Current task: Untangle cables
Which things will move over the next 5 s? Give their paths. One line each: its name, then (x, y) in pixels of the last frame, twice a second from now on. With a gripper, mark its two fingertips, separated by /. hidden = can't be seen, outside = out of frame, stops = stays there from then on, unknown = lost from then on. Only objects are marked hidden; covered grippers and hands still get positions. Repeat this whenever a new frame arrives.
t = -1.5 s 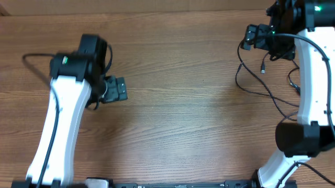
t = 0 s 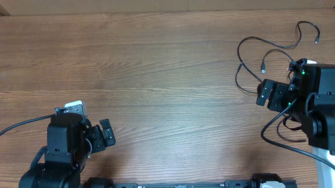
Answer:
robot's left gripper: (77, 131)/(108, 123) (77, 131)/(108, 123) (77, 131)/(108, 123) (77, 131)/(108, 123) (77, 131)/(108, 123) (77, 131)/(108, 123) (77, 131)/(108, 123) (77, 131)/(108, 123) (77, 131)/(108, 123) (79, 120)/(108, 112) (83, 107)/(110, 104)
robot's right gripper: (260, 89)/(293, 95) (260, 77)/(293, 83) (259, 84)/(291, 87) (259, 93)/(291, 94) (259, 98)/(290, 97) (248, 101)/(277, 101) (243, 105)/(270, 104) stops

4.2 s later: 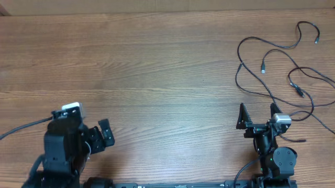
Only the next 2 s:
robot's left gripper: (75, 129)/(107, 120) (84, 114)/(111, 108) (85, 105)/(114, 105) (94, 109)/(122, 111) (94, 109)/(122, 111)

